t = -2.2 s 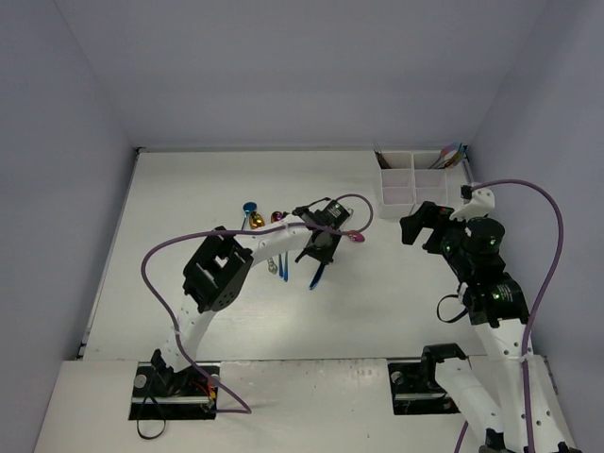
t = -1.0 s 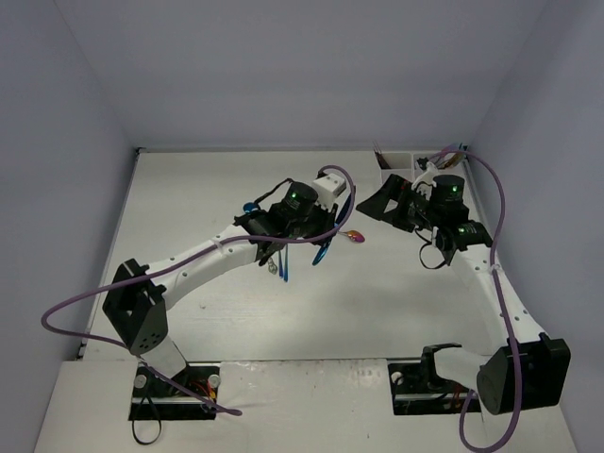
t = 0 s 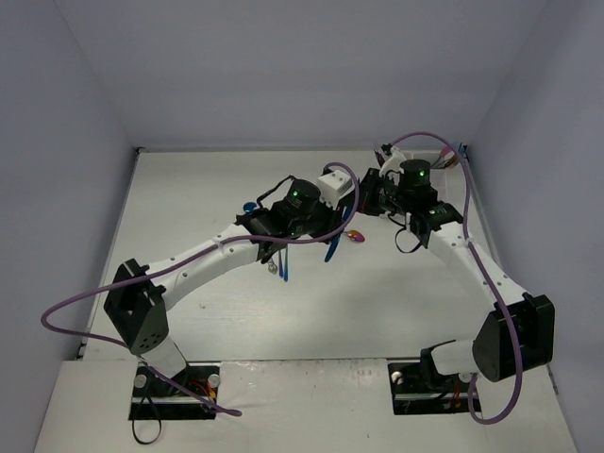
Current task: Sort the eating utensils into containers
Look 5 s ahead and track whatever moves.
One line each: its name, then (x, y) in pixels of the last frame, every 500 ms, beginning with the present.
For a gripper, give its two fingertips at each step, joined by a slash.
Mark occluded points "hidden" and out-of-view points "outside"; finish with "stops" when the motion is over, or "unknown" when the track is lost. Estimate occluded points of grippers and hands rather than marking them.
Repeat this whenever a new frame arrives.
blue knife: (339, 229) (381, 169) (400, 149) (399, 158) hidden hidden (384, 156) stops
blue spoon: (244, 226) (244, 226) (244, 226) (244, 226) (244, 226) (244, 226) (244, 226) (241, 225) (260, 213) (293, 194) (311, 196)
robot's left gripper: (339, 226)/(342, 228) (270, 212)/(300, 220) (197, 235)/(230, 236) (192, 235)/(225, 236) (192, 234)/(225, 235) (196, 239)/(229, 239) (215, 237)/(243, 238) (234, 234)/(246, 235) (238, 229)/(238, 229) (278, 199)/(278, 199) (315, 213)/(315, 213)
robot's right gripper: (342, 201)/(342, 201) (381, 145)/(381, 145) (402, 113)/(402, 113) (400, 127)/(400, 127) (394, 148)/(396, 148) (385, 155)/(400, 154) (405, 148)/(435, 148) (404, 193)/(433, 193) (395, 198)/(424, 197) (371, 178)/(392, 181) (342, 178)/(358, 182)

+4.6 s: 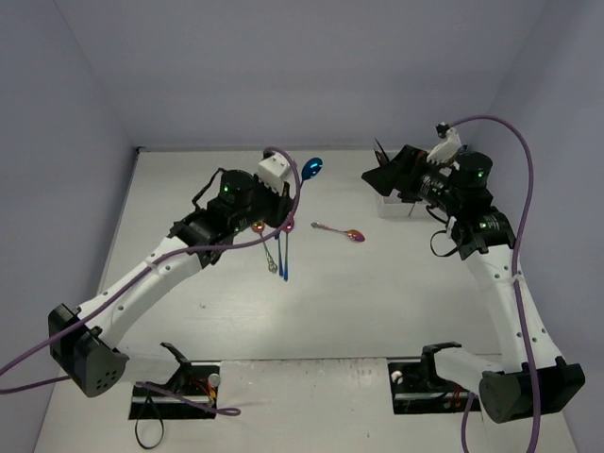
blue spoon: (299, 190) (314, 197) (328, 204) (356, 195) (401, 161) (413, 148) (404, 160) (405, 168) (415, 172) (420, 174) (420, 174)
robot's left gripper: (292, 202)/(292, 202) (319, 213)/(319, 213) (326, 212)/(326, 212) (311, 198)/(332, 218) (243, 216)/(270, 226) (230, 224)/(257, 233) (230, 225)/(257, 233) (230, 225)/(256, 233) (230, 224)/(256, 233) (231, 228)/(258, 232) (246, 236)/(265, 233)
robot's right gripper: (364, 176)/(383, 180) (342, 176)/(356, 180) (345, 178)/(345, 178) (357, 173)/(357, 173) (406, 140)/(406, 140) (423, 128)/(423, 128) (415, 136)/(415, 136) (406, 158)/(406, 158) (415, 160)/(425, 171) (433, 156)/(456, 169) (433, 168)/(462, 181)

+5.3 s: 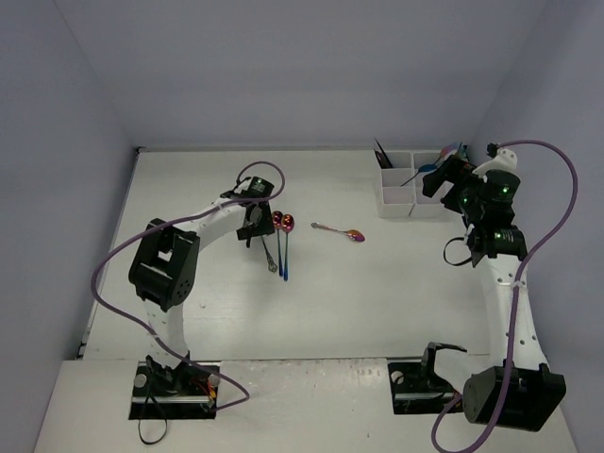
gold spoon with ornate handle: (262, 239) (259, 234) (257, 229) (287, 220) (302, 217) (320, 208) (389, 176) (414, 162) (412, 164) (412, 173) (415, 181)
robot's left gripper: (252, 237)/(264, 234) (258, 241)/(258, 241) (260, 225)/(260, 225) (297, 221)/(297, 221) (303, 218)/(303, 218) (293, 212)/(306, 220) (233, 226)/(262, 232) (223, 238)/(252, 241) (224, 240)/(253, 242) (229, 242)/(257, 243) (239, 239)/(267, 237)
robot's right gripper: (425, 179)/(455, 191) (417, 183)/(447, 193) (374, 188)/(402, 186) (321, 189)/(347, 181) (309, 199)/(324, 193) (322, 192)/(322, 192) (414, 152)/(414, 152) (436, 143)/(436, 143) (421, 147)/(421, 147) (408, 161)/(414, 162) (416, 147)/(448, 152)

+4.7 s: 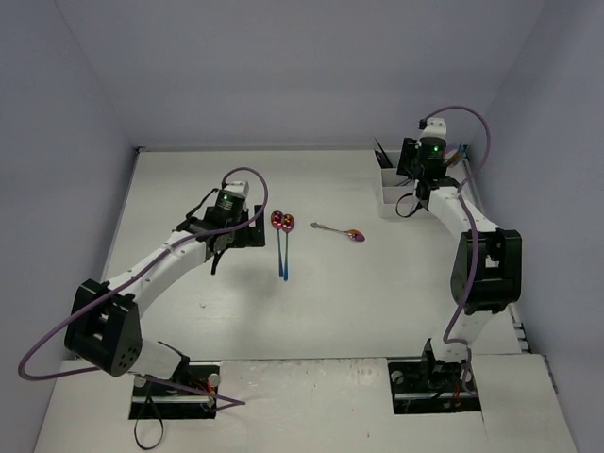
iridescent spoon with dark blue handle: (278, 240) (278, 240) (278, 240) (276, 239) (284, 228) (291, 217) (298, 218) (303, 215) (336, 196) (408, 159) (415, 159)
robot's left gripper: (232, 239)/(260, 238) (245, 237)/(271, 235) (266, 239)/(280, 238) (272, 239)/(276, 239) (264, 245)/(264, 245) (284, 214)/(284, 214) (303, 217)/(303, 217) (304, 216)/(304, 216) (274, 207)/(304, 221) (246, 237)/(278, 245) (246, 244)/(278, 249)
robot's right gripper: (406, 163)/(420, 165) (426, 144)/(460, 152) (425, 182)/(459, 192) (423, 198)/(457, 207) (405, 201)/(436, 206) (351, 192)/(378, 189) (310, 193)/(333, 187) (312, 196)/(312, 196) (342, 178)/(342, 177) (432, 136)/(433, 136) (432, 144)/(432, 144)

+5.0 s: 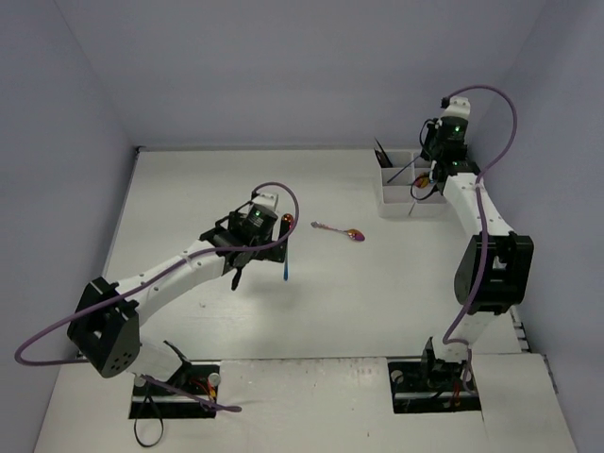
iridescent spoon with dark blue handle: (415, 160) (416, 167) (417, 174) (417, 176) (417, 176) (417, 176) hidden (417, 176) stops
iridescent spoon with light blue handle: (287, 243) (287, 243) (287, 243) (286, 243) (284, 243) (281, 242) (303, 215) (309, 216) (336, 202) (396, 165) (413, 159)
robot's left gripper: (245, 245)/(277, 250) (248, 251)/(279, 254) (257, 245)/(288, 246) (269, 245)/(295, 246) (282, 241)/(283, 241) (279, 244)/(279, 244) (312, 210)/(312, 210) (315, 215)/(315, 215) (300, 208)/(321, 222) (259, 241)/(287, 256) (252, 249)/(280, 263)
robot's right gripper: (430, 146)/(430, 146) (419, 159)/(421, 160) (413, 156)/(439, 161) (434, 159)/(468, 170) (428, 188)/(462, 199) (391, 193)/(422, 198) (335, 192)/(362, 189) (325, 196)/(332, 195) (336, 190)/(336, 190) (417, 147)/(417, 147) (434, 143)/(434, 143)

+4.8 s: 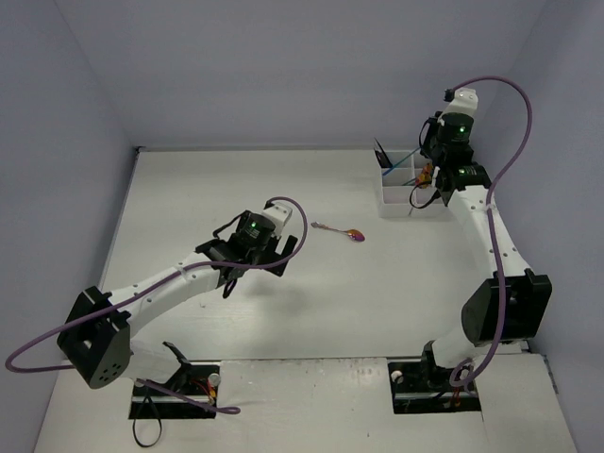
iridescent spoon with light blue handle: (412, 154) (415, 165) (416, 175) (417, 175) (417, 175) (417, 175) (417, 175) (417, 175) hidden hidden hidden
small pink ornate spoon: (342, 232) (342, 232) (342, 232) (342, 232) (342, 232) (342, 232) (336, 243) (325, 245) (327, 231) (332, 216) (345, 207)
robot's left gripper: (254, 246)/(282, 260) (253, 251)/(281, 265) (268, 241)/(294, 258) (310, 224)/(325, 247) (326, 227)/(334, 250) (332, 225)/(339, 243) (335, 245)/(335, 245) (316, 259)/(316, 259) (330, 227)/(330, 227) (329, 219)/(329, 219) (330, 217)/(334, 222)
robot's right gripper: (433, 139)/(433, 139) (427, 149)/(427, 150) (415, 157)/(426, 159) (421, 150)/(447, 157) (413, 193)/(438, 201) (413, 205)/(438, 213) (412, 209)/(437, 217) (384, 216)/(408, 225) (347, 200)/(368, 209) (341, 202)/(349, 205) (341, 200)/(341, 200)

